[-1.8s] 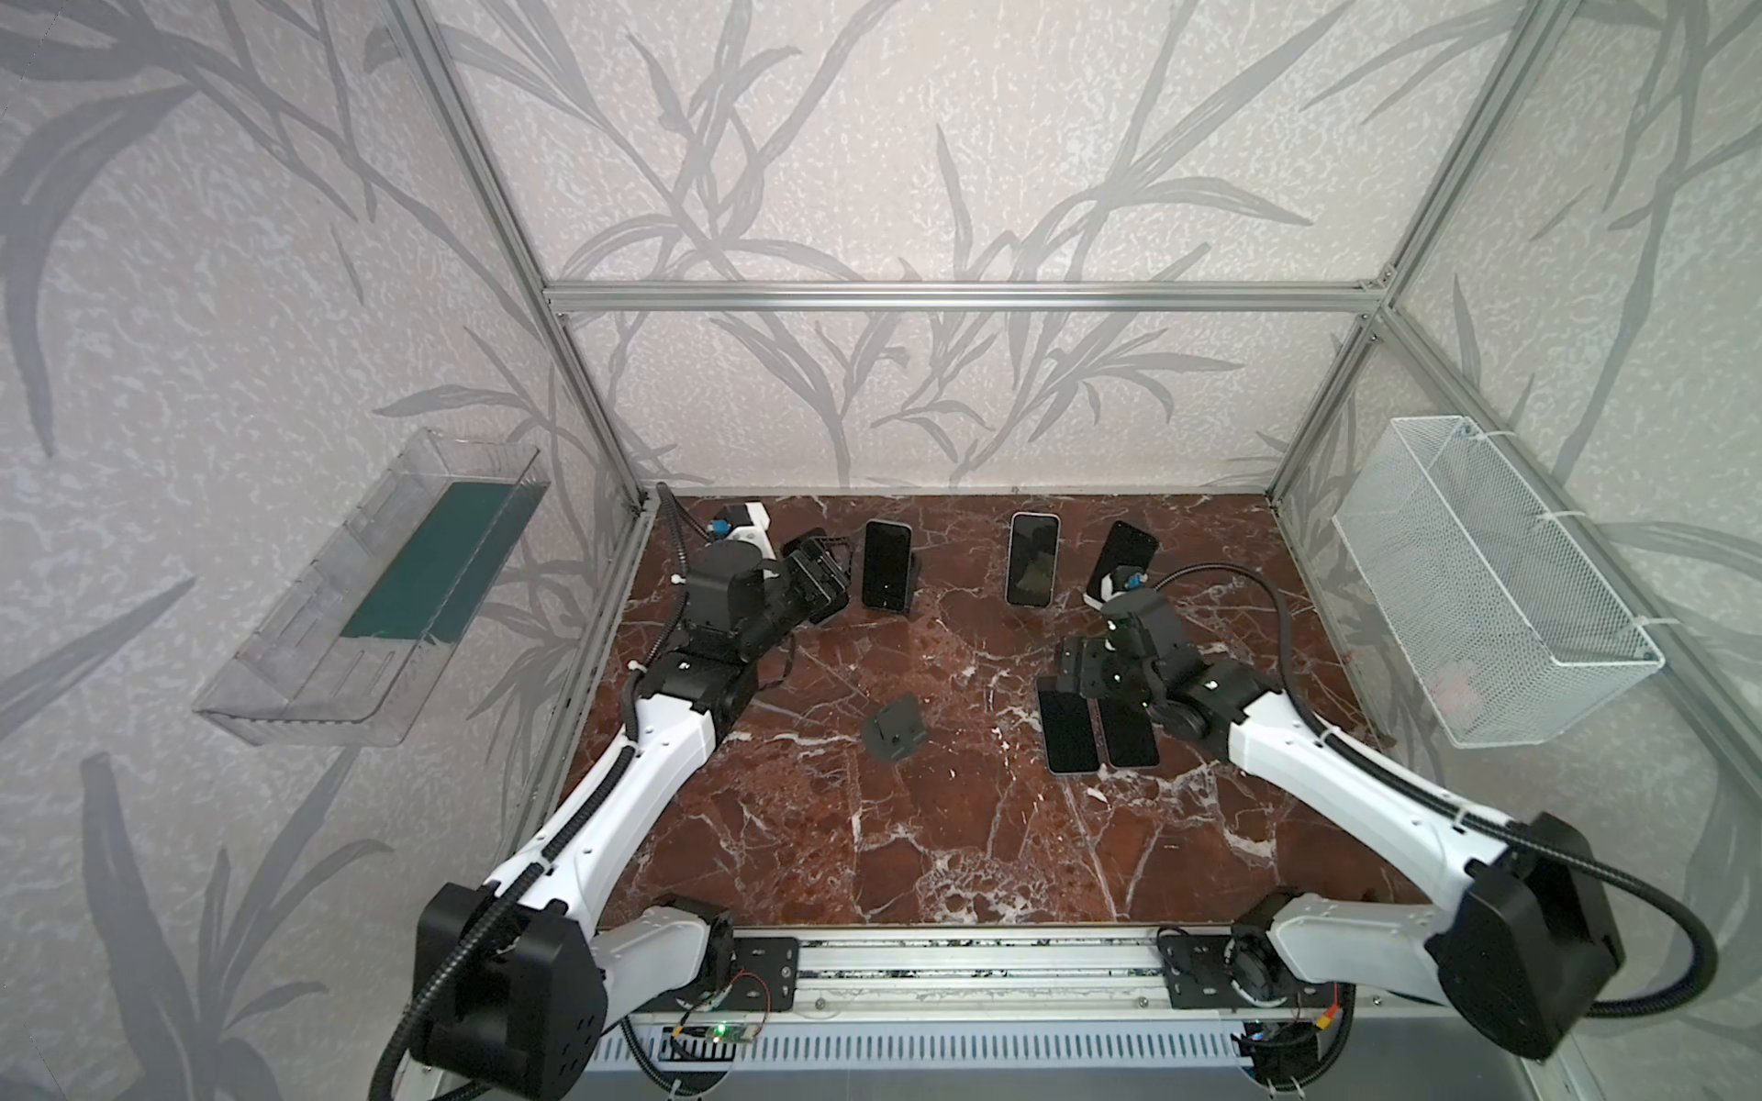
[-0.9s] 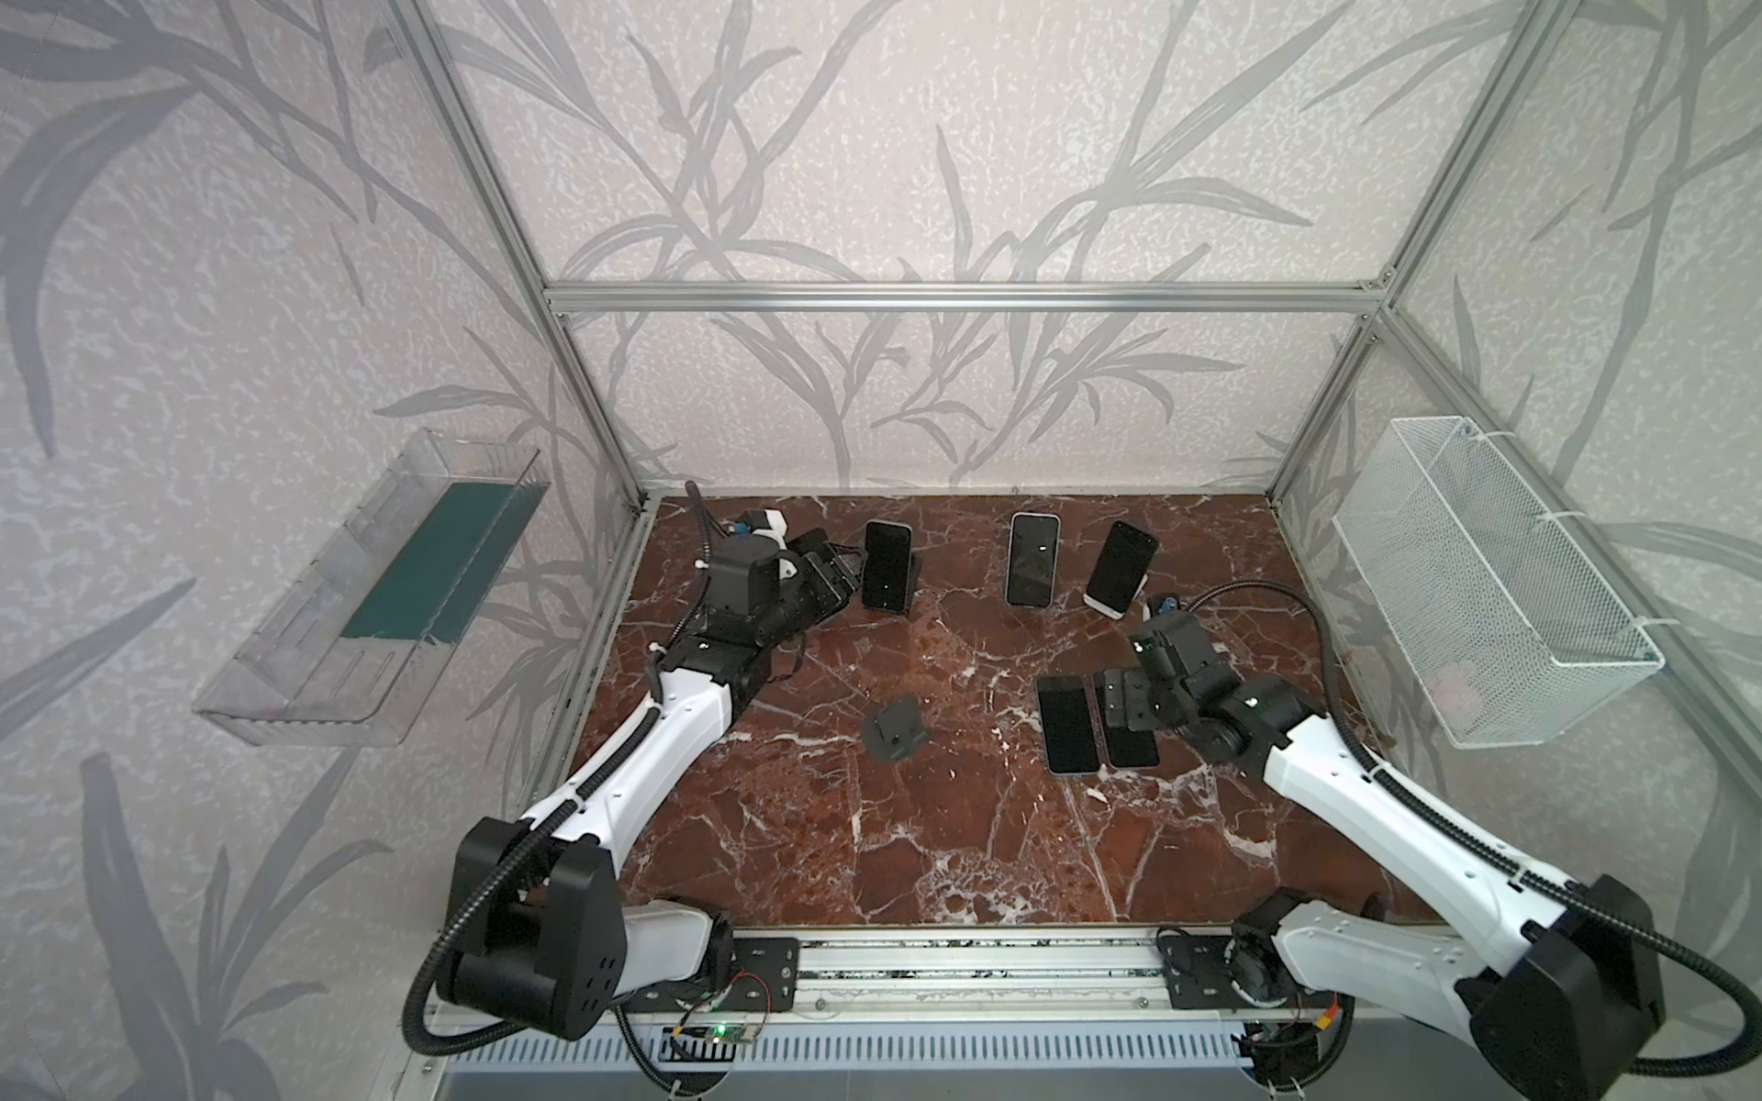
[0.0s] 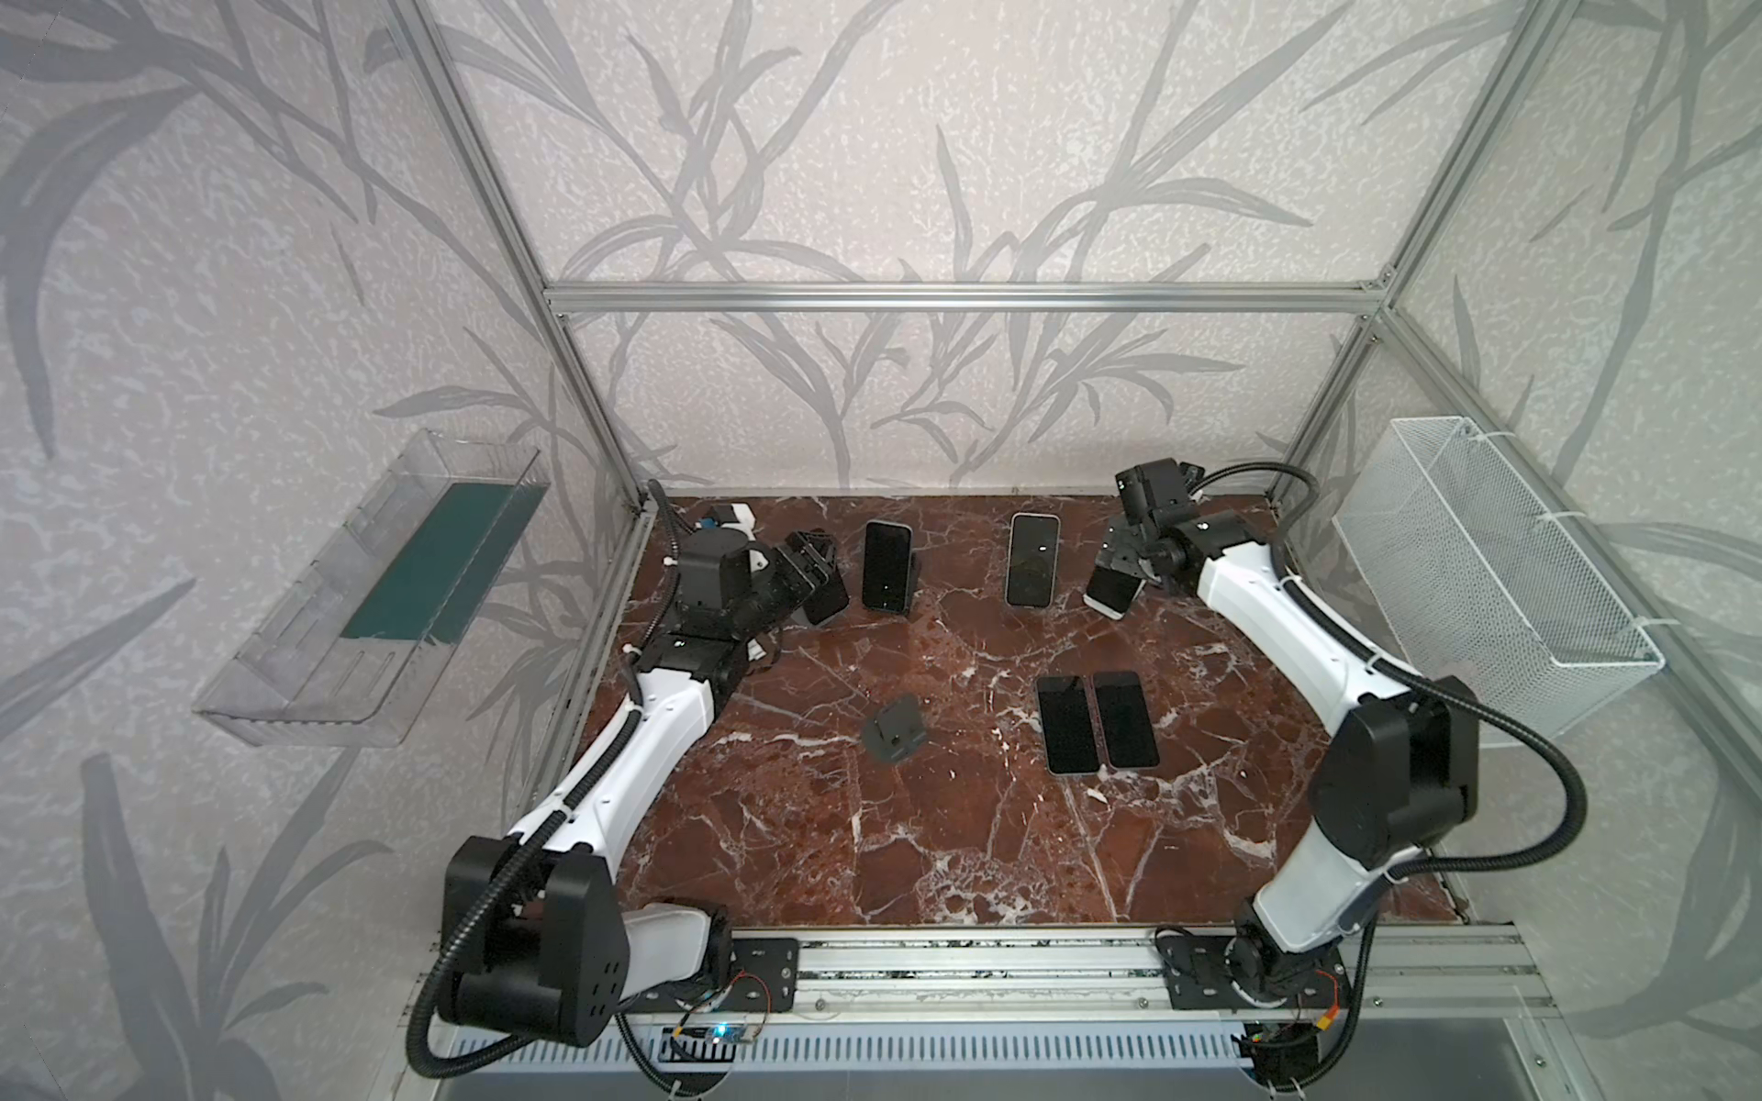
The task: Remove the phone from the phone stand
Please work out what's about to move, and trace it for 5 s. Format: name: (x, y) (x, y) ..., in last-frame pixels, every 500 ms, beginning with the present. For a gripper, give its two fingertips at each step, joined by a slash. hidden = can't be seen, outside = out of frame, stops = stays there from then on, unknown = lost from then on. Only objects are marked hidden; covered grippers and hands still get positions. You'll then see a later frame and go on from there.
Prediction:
robot's right gripper: (1118, 543)/(1185, 567) (1110, 516)/(1169, 545) (1102, 498)/(1161, 521) (1107, 506)/(1167, 526) (1104, 514)/(1163, 533) (1103, 536)/(1161, 552) (1103, 542)/(1158, 561) (1103, 557)/(1147, 575) (1103, 555)/(1144, 571) (1105, 547)/(1148, 563) (1120, 560)/(1166, 575)

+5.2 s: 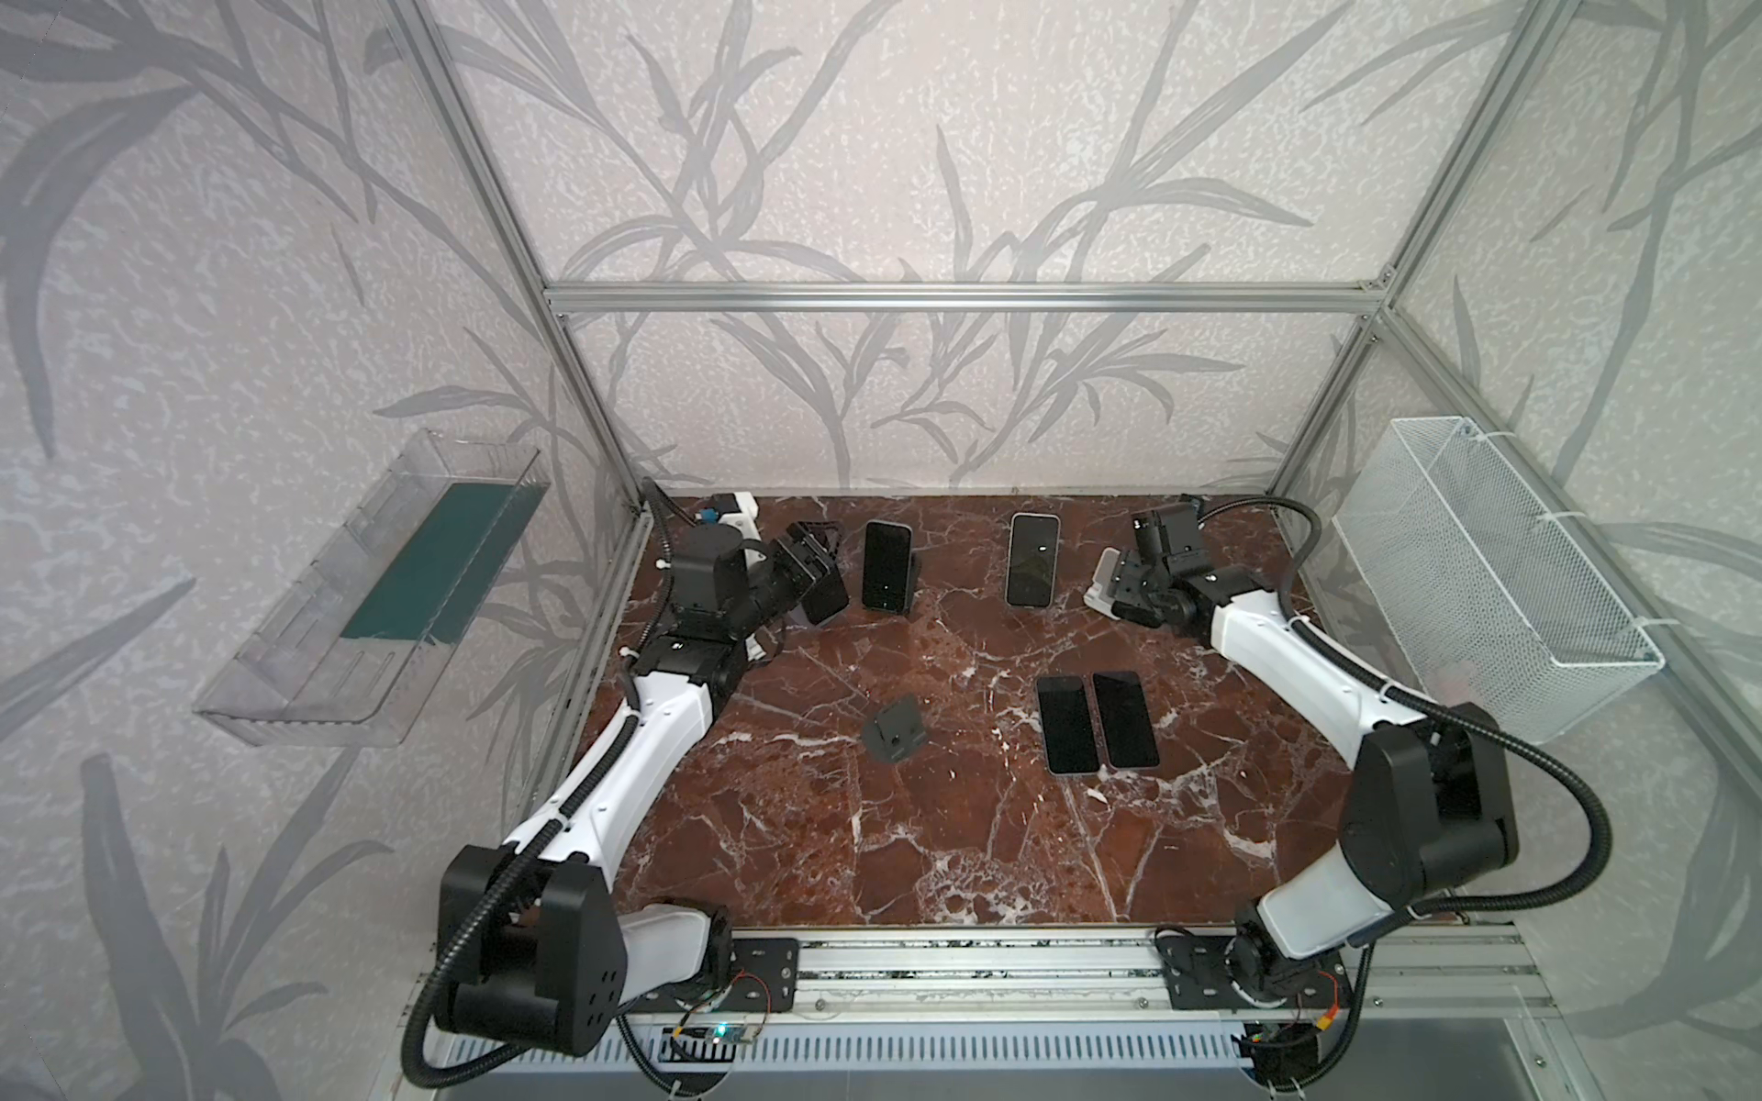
black phone: (1142, 581) (1088, 606) (1032, 696) (1005, 738) stops
robot's right gripper: (1124, 569)/(1172, 584) (1061, 601)/(1111, 604) (1008, 692)/(1056, 690) (980, 734)/(1026, 729) (968, 729)/(1014, 725) (974, 724)/(1021, 720) (974, 720)/(1023, 717) (975, 727)/(1026, 726) (962, 695)/(1024, 689) (876, 754)/(928, 711) (864, 735)/(909, 699)

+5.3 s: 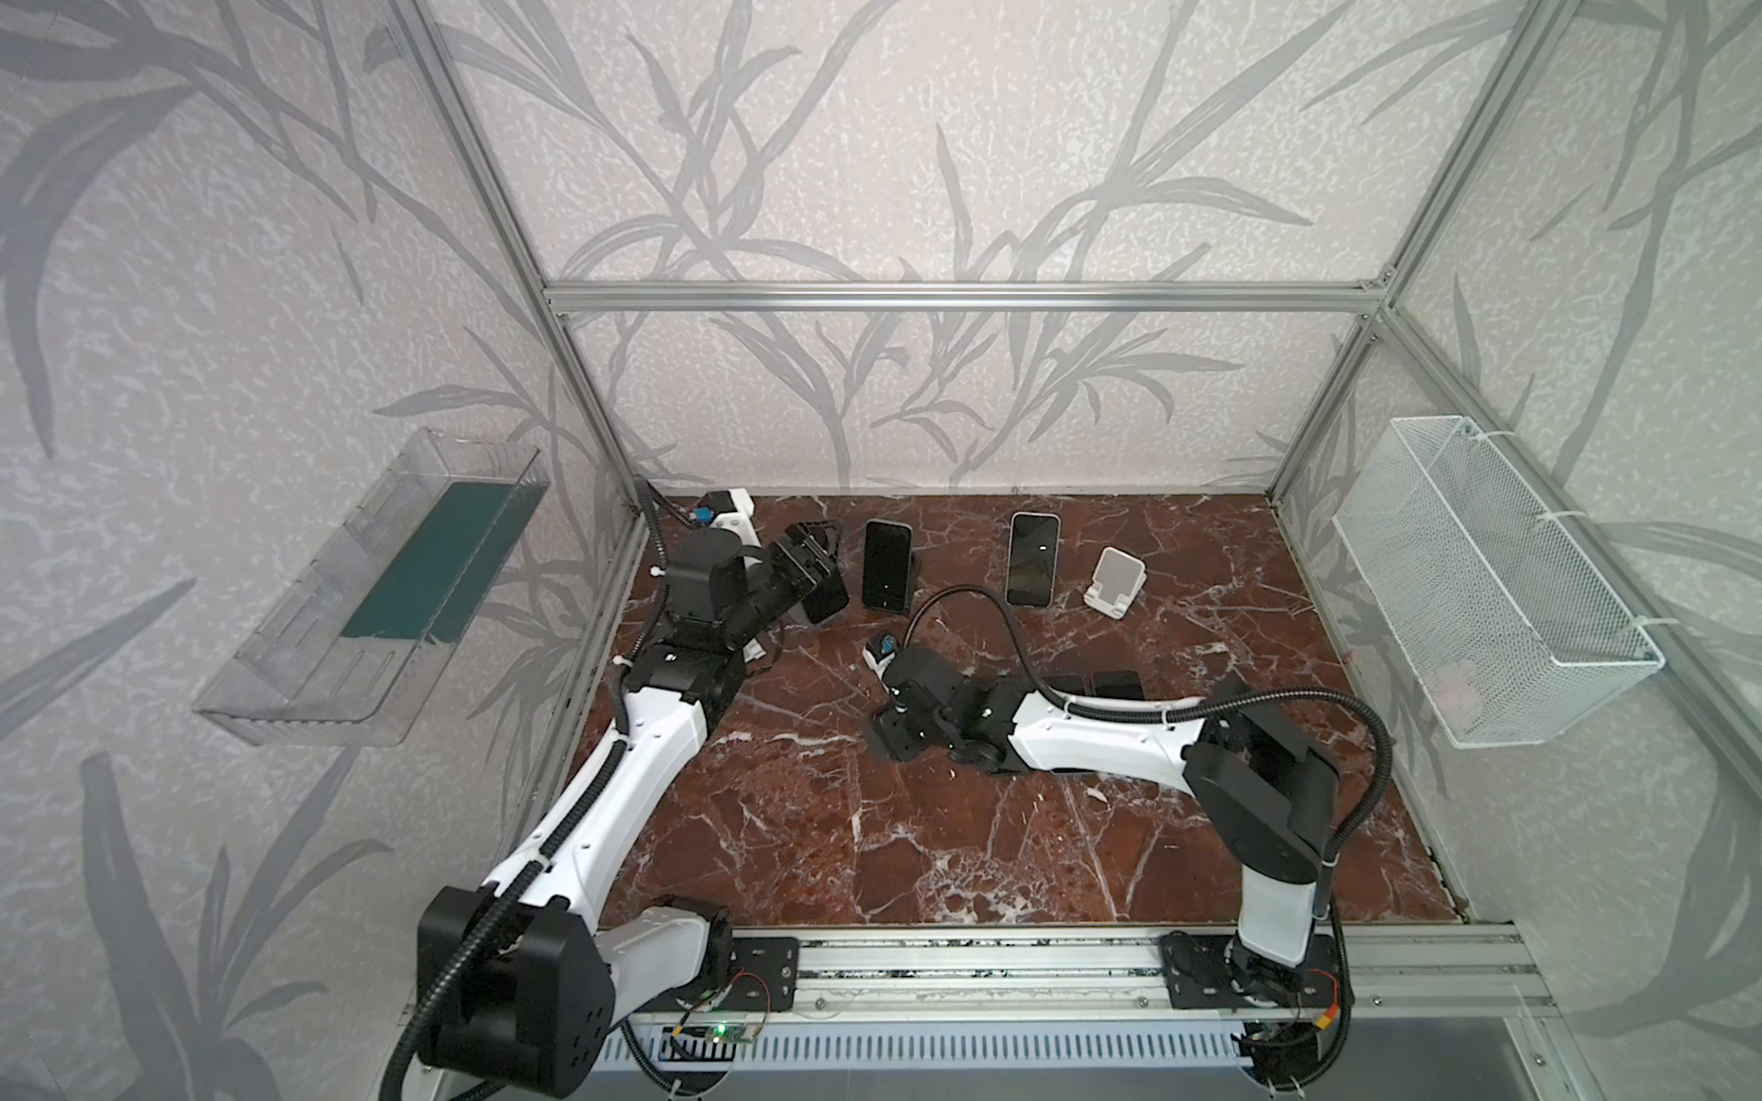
dark grey phone stand: (898, 727) (1039, 665) (1180, 604) hidden hidden hidden hidden (1184, 600) stops
robot's left gripper: (815, 549)/(843, 525) (819, 551)/(847, 527) (846, 561)/(876, 540) (863, 570)/(894, 551) (865, 572)/(896, 553) (866, 577)/(897, 559) (853, 585)/(892, 560) stops
robot's right gripper: (873, 719)/(904, 698) (960, 651)/(997, 633) (1183, 566)/(1224, 573) (1164, 573)/(1199, 580) (1163, 583)/(1219, 599) (1119, 573)/(1183, 584) (1055, 604)/(1122, 609) (1037, 597)/(1104, 601) (1048, 639)/(1115, 642) (1068, 657)/(1134, 664) (1118, 663)/(1184, 678)

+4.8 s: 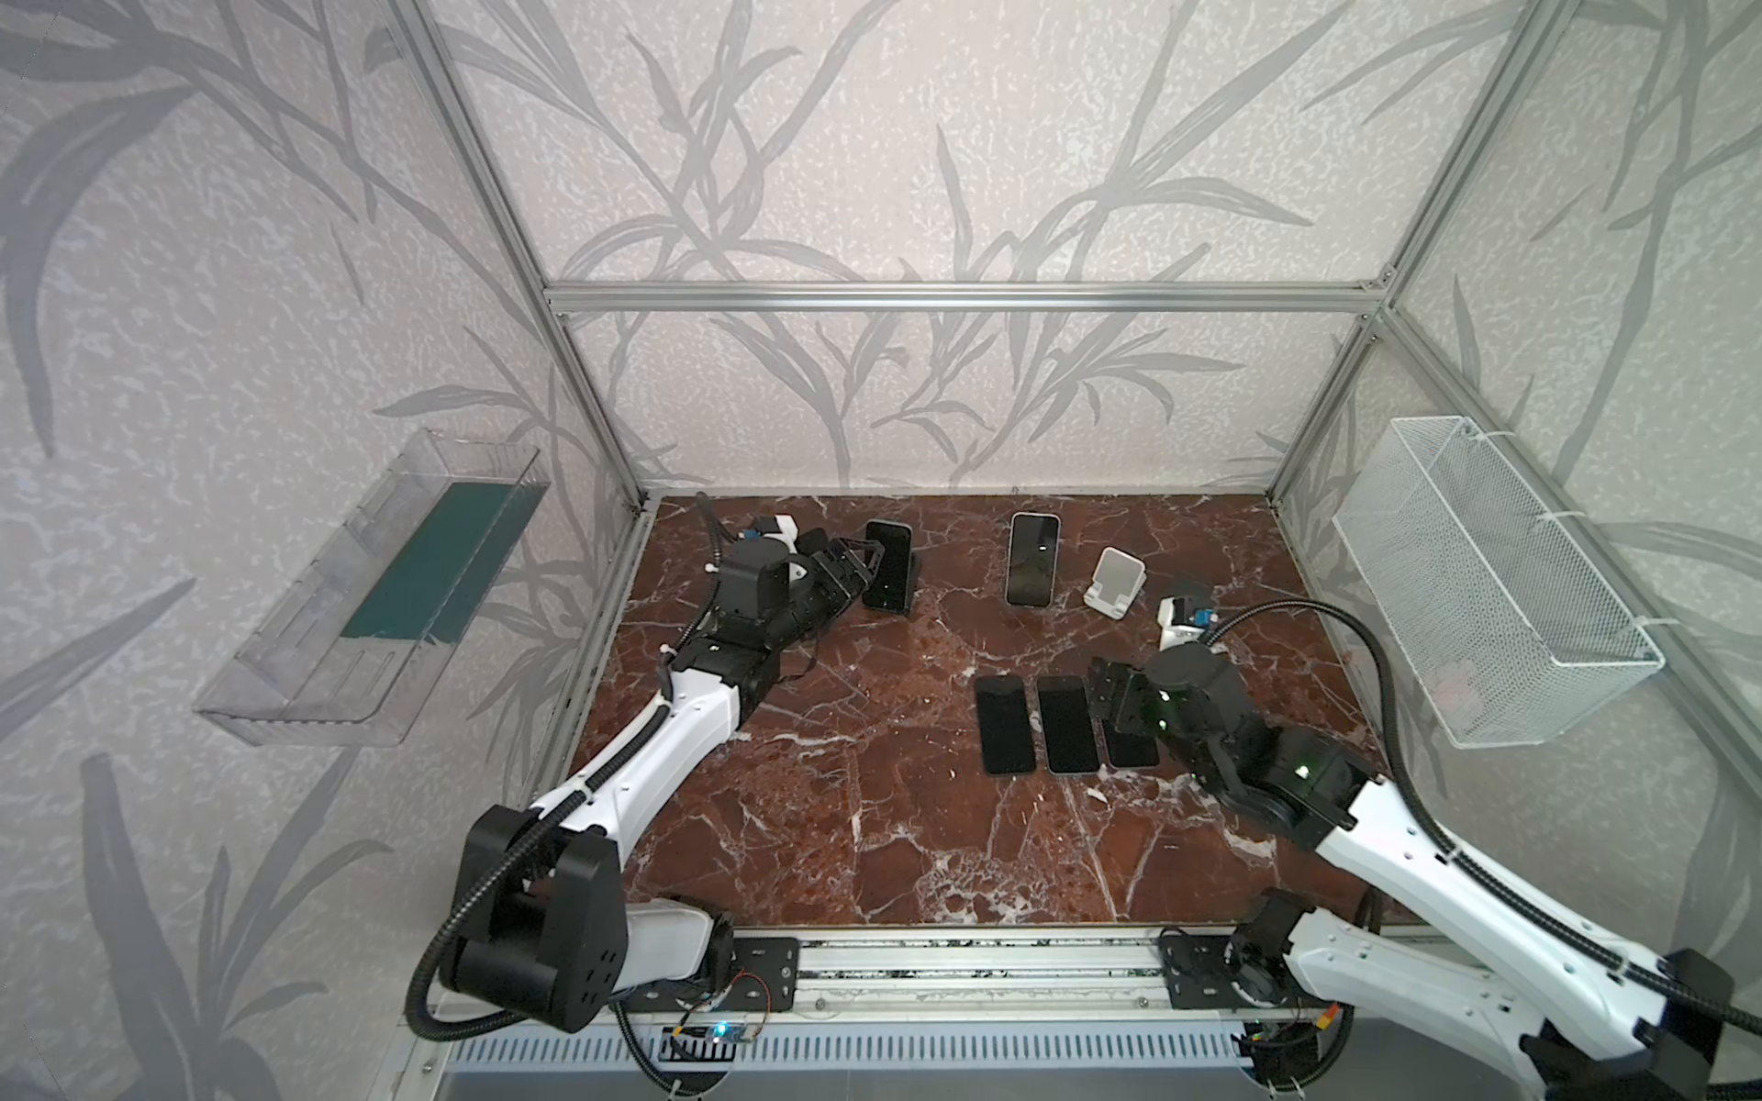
silver-edged phone: (1032, 559) (1032, 559) (1032, 559) (1032, 559) (1032, 559) (1032, 559) (1032, 559) (1028, 559) (1021, 561) (992, 598) (951, 663)
robot's right gripper: (1091, 660)/(1157, 672) (1091, 643)/(1161, 653) (1027, 538)/(1100, 540) (1004, 503)/(1069, 502) (1006, 493)/(1068, 497) (1005, 510)/(1065, 520) (1014, 529)/(1062, 537) (1010, 529)/(1053, 535) (986, 526)/(1032, 521) (968, 561)/(1017, 552) (913, 645)/(962, 636)

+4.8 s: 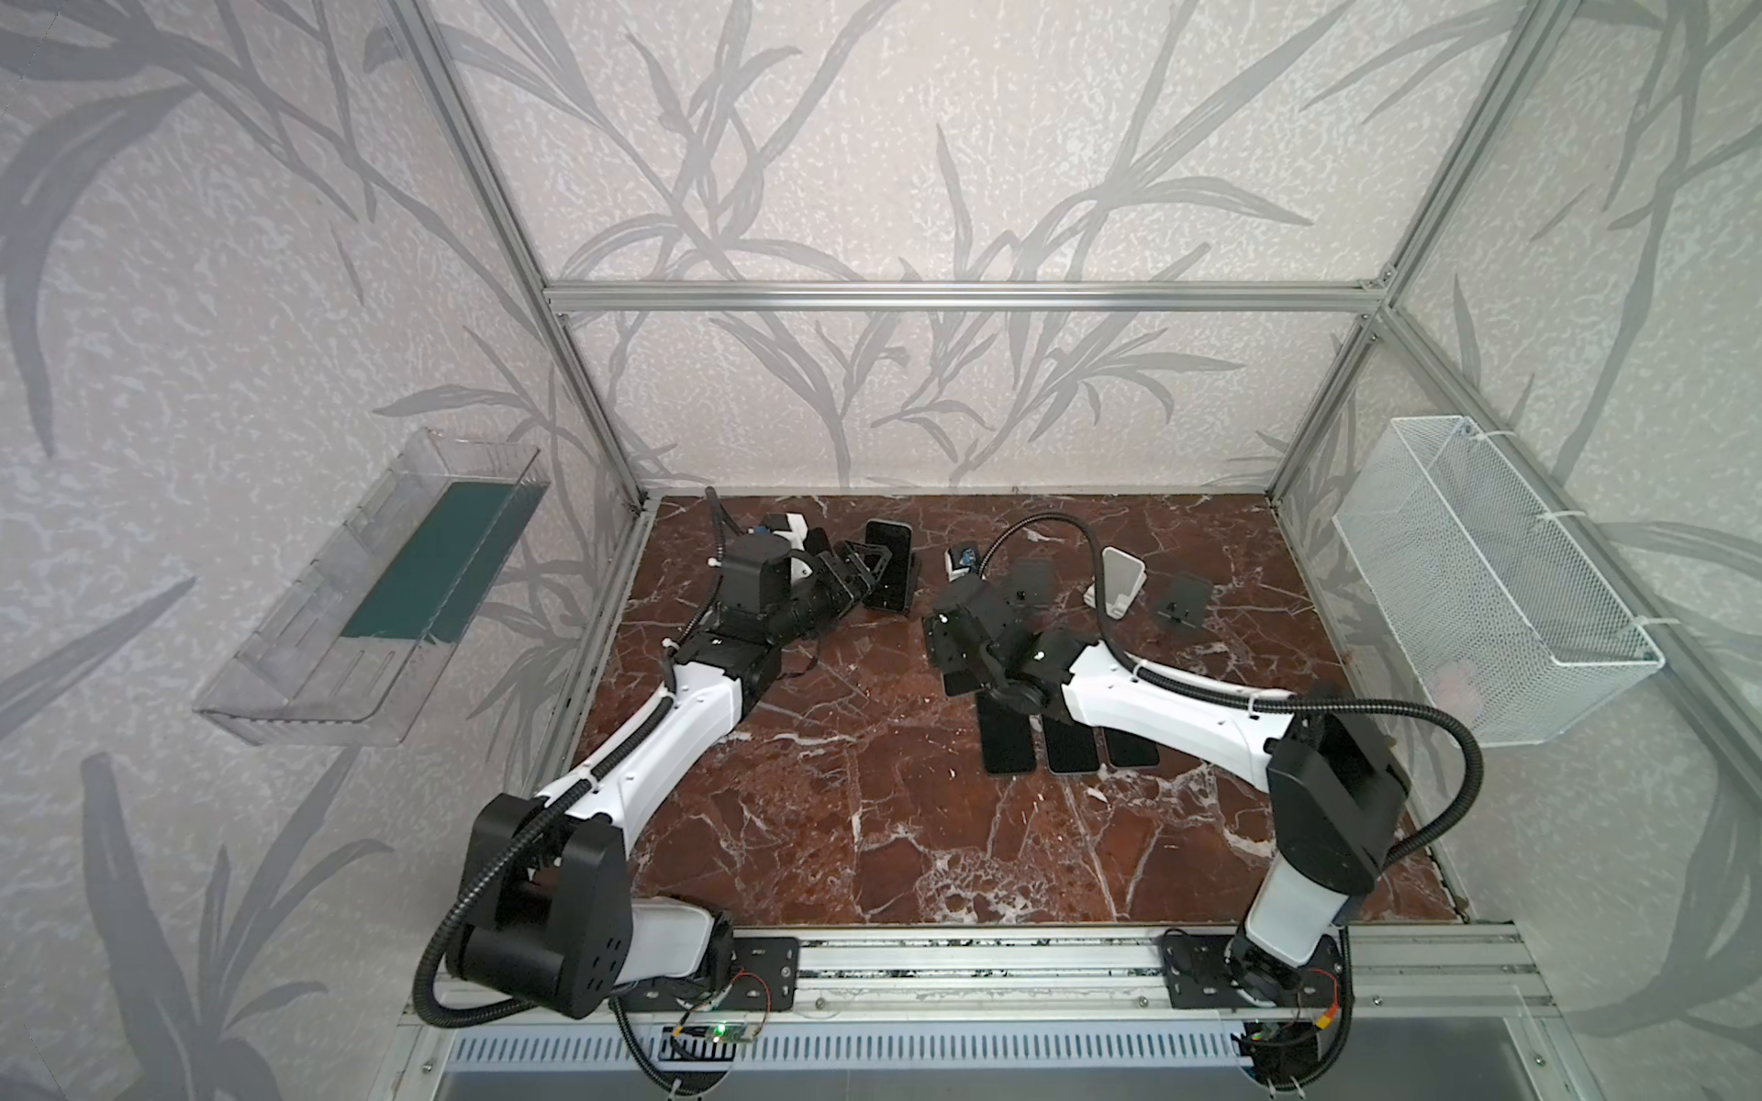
silver-edged phone: (955, 650) (945, 684) (935, 718) stops
robot's right gripper: (932, 616)/(981, 606) (903, 675)/(952, 669) (903, 695)/(951, 690) (904, 696)/(951, 692) (911, 704)/(957, 701) (916, 702)/(961, 699) (918, 699)/(963, 697) (913, 697)/(959, 695) (910, 695)/(958, 694) (908, 695)/(957, 690) (962, 620)/(1017, 607)

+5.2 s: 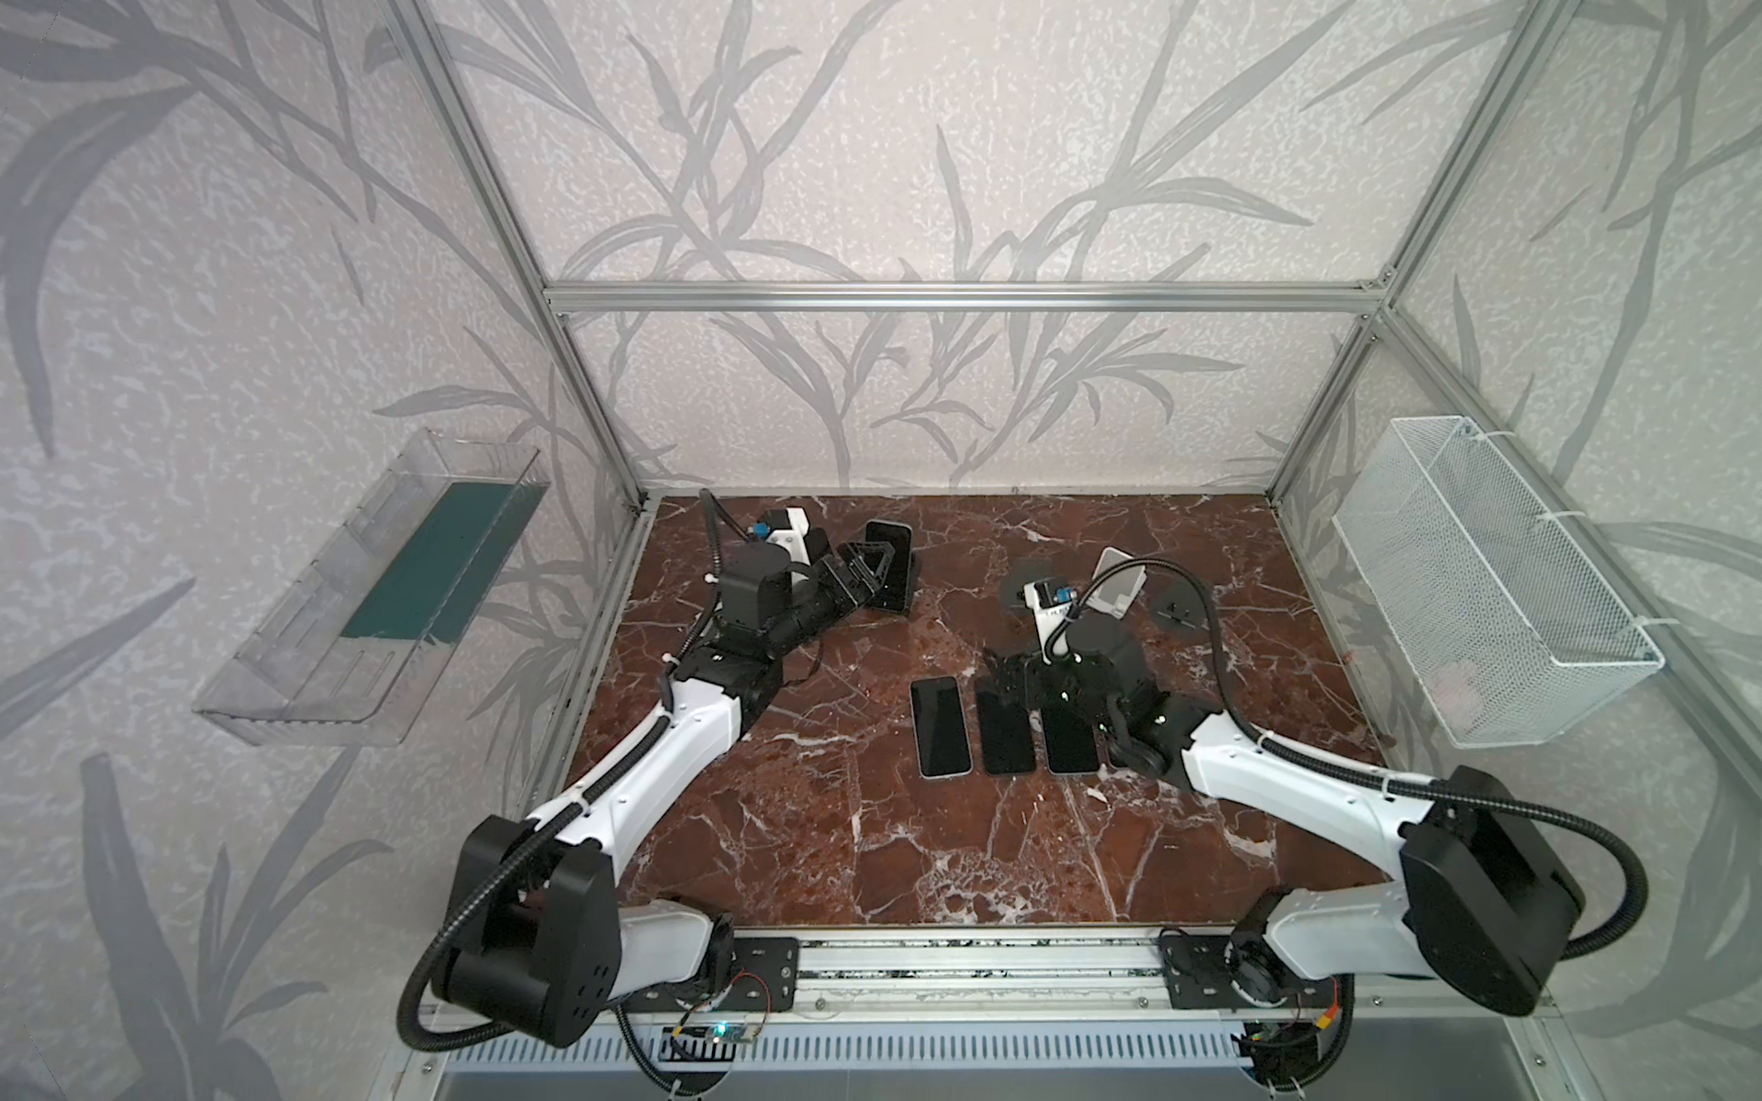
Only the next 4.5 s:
robot's left gripper: (863, 573)/(894, 550) (844, 560)/(897, 554) (859, 523)/(914, 518) (859, 542)/(921, 545) (872, 541)/(930, 553) (871, 533)/(928, 546) (865, 533)/(923, 546) (870, 531)/(919, 541) stops
robot's right gripper: (983, 651)/(1035, 633) (1001, 639)/(1053, 617) (1015, 690)/(1068, 668) stops

